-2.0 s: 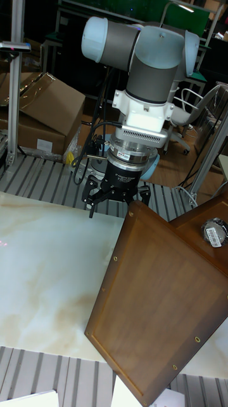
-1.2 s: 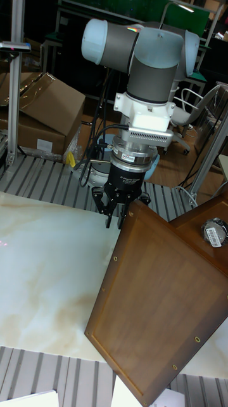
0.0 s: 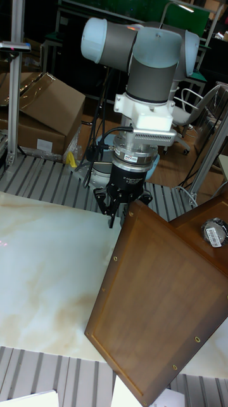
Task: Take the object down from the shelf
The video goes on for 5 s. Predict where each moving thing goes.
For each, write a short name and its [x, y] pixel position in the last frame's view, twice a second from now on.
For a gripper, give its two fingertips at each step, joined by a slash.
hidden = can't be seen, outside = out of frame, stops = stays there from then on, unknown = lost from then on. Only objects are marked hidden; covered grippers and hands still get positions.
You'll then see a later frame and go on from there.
black two-finger gripper: [111, 227]/[123, 227] [111, 222]/[124, 222] [111, 217]/[125, 217] [113, 211]/[127, 212] [118, 202]/[132, 202] [123, 193]/[137, 193] [134, 181]/[150, 180] [145, 168]/[163, 168] [150, 174]/[168, 173] [157, 180]/[175, 179] [164, 187]/[182, 185]

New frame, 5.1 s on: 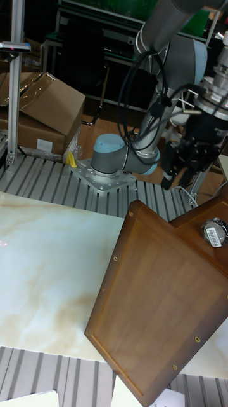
plastic-wrapped tape roll with barcode: [215, 232] [215, 232] [215, 232] [215, 232] [215, 232] [209, 221] [197, 203] [176, 195] [147, 192] [122, 198] [98, 206]
black two-finger gripper: [165, 188]/[183, 186] [177, 202]/[195, 199] [186, 211]/[202, 208] [196, 222]/[210, 218] [206, 232]/[219, 228] [202, 222]/[214, 219] [191, 205]/[201, 202] [170, 196]/[180, 195] [140, 192]/[150, 192] [116, 198]/[125, 199] [92, 207]/[102, 208]

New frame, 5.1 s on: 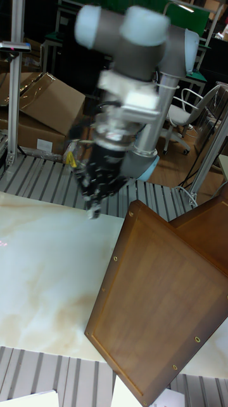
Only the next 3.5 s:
plastic-wrapped tape roll with barcode: [93, 208] [88, 219] [83, 230] [80, 236] [77, 243] [75, 247] stops
black two-finger gripper: [88, 209]/[97, 210] [82, 220]/[92, 220] [76, 231]/[87, 231] [70, 238]/[83, 238] [64, 246]/[80, 245] [59, 250]/[78, 249] [56, 250]/[78, 248] [54, 250]/[78, 248]

